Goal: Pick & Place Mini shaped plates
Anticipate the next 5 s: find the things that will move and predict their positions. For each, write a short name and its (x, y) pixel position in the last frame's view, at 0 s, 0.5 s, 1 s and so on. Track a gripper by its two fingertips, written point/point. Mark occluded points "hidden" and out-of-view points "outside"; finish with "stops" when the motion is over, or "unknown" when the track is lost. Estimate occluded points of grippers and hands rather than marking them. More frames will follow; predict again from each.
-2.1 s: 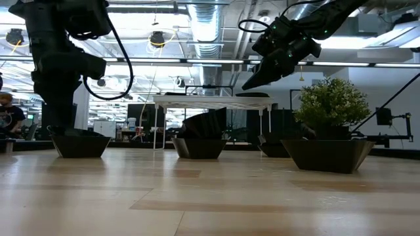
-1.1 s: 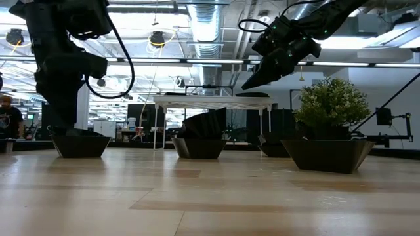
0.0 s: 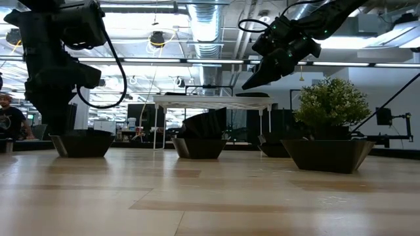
black oval dish: (84, 137) (108, 115) (131, 94) (159, 79) (168, 84) (168, 86) (164, 93) (161, 97) (162, 95) (165, 90) (177, 78)
robot's left gripper: (60, 140)/(60, 140) (68, 128)/(68, 128) (107, 101)/(107, 101) (139, 92)/(139, 92) (145, 97)/(145, 97) (145, 99)/(145, 99) (140, 106)/(140, 106) (140, 106)/(140, 106) (140, 105)/(140, 105) (145, 99)/(146, 97) (143, 63)/(143, 56)
robot's right gripper: (244, 87)/(242, 88) (243, 87)/(242, 88) (241, 85)/(239, 86) (231, 83)/(229, 81) (218, 66)/(214, 61) (203, 69)/(199, 62) (185, 89)/(180, 83) (185, 91)/(180, 85) (184, 90)/(184, 90) (183, 89)/(183, 89) (195, 79)/(195, 79)

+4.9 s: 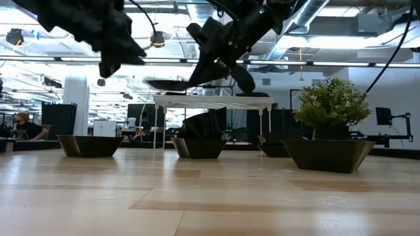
black oval dish: (169, 85) (210, 60) (247, 83) (252, 89) (252, 90) (252, 92) stops
robot's left gripper: (144, 70)/(145, 64) (138, 48)/(138, 42) (143, 41)/(142, 35) (145, 42)/(144, 36) (145, 41)/(145, 36) (145, 41)/(145, 36) (145, 41)/(145, 36) (145, 41)/(145, 36) (150, 52)/(150, 47) (161, 66)/(160, 63) (161, 67)/(160, 65)
robot's right gripper: (190, 86)/(190, 86) (229, 59)/(229, 59) (260, 82)/(260, 82) (265, 87)/(265, 87) (266, 88)/(265, 87) (271, 92)/(266, 88) (270, 89)/(266, 83) (261, 73)/(263, 68) (254, 69)/(253, 70) (253, 63)/(247, 66) (281, 80)/(277, 84)

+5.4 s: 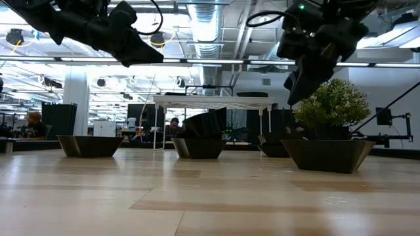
black hexagonal dish: (90, 146) (90, 146) (90, 146) (90, 146) (90, 146) (90, 146) (90, 146) (91, 146) (89, 146) (141, 92) (191, 49)
robot's left gripper: (162, 66)/(162, 64) (133, 81)/(133, 80) (88, 118)/(93, 115) (74, 134)/(79, 132) (78, 136)/(82, 134) (80, 141)/(87, 139) (76, 152)/(82, 151) (81, 148)/(83, 147) (86, 144)/(86, 144) (133, 94)/(133, 94) (181, 49)/(181, 49)
robot's right gripper: (291, 101)/(289, 103) (292, 109)/(291, 109) (297, 115)/(295, 116) (295, 111)/(293, 111) (293, 109)/(291, 110) (291, 108)/(290, 109) (291, 108)/(290, 109) (291, 108)/(290, 109) (291, 108)/(290, 109) (287, 104)/(286, 104) (287, 85)/(285, 86)

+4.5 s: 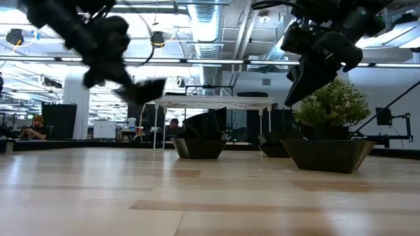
black hexagonal dish: (141, 92) (191, 49) (204, 73) (209, 80) (212, 81) (211, 84) (210, 94) stops
robot's left gripper: (133, 94)/(133, 94) (181, 49)/(181, 49) (199, 74)/(199, 73) (200, 83)/(200, 83) (202, 82)/(202, 82) (201, 83)/(201, 83) (200, 83)/(203, 82) (201, 78)/(204, 77) (193, 70)/(193, 68) (179, 98)/(175, 101) (182, 119)/(177, 122)
robot's right gripper: (287, 104)/(286, 104) (287, 85)/(285, 86) (289, 90)/(287, 91) stops

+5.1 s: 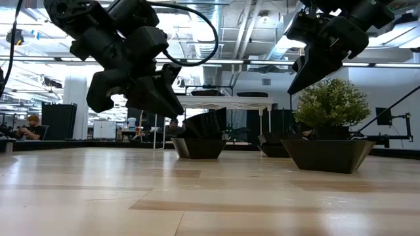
black hexagonal dish: (205, 125) (205, 125) (205, 125) (206, 124) (205, 119) (202, 97) (199, 75) (201, 68) (204, 71) (208, 75) (209, 80)
robot's left gripper: (182, 120)/(177, 123) (183, 122)/(177, 127) (184, 126)/(178, 131) (187, 130)/(182, 134) (186, 130)/(184, 132) (186, 127)/(186, 127) (191, 86)/(191, 86) (187, 34)/(187, 35) (190, 37)/(190, 37) (206, 75)/(206, 75) (204, 85)/(204, 85)

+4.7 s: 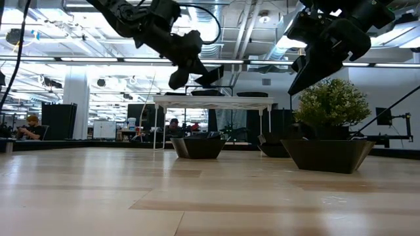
black hexagonal dish: (210, 76) (209, 82) (208, 89) (207, 93) stops
black hexagonal dish: (327, 155) (327, 155) (327, 155) (327, 155) (327, 155) (327, 155) (327, 155) (327, 155) (327, 155) (341, 156) (333, 149)
robot's left gripper: (206, 78)/(206, 78) (203, 85)/(202, 85) (203, 84)/(202, 86) (198, 66)/(199, 69) (214, 46)/(214, 44) (230, 50)/(233, 45) (171, 41)/(173, 34) (154, 48)/(154, 40) (155, 44)/(155, 37) (156, 39)/(156, 32) (156, 39)/(156, 32)
robot's right gripper: (292, 92)/(290, 93) (292, 93)/(291, 94) (292, 93)/(291, 94) (297, 95)/(295, 96) (316, 104)/(315, 104) (339, 92)/(334, 93) (334, 90)/(329, 93) (329, 126)/(324, 132) (326, 146)/(323, 148) (327, 146)/(327, 146) (317, 131)/(317, 131)

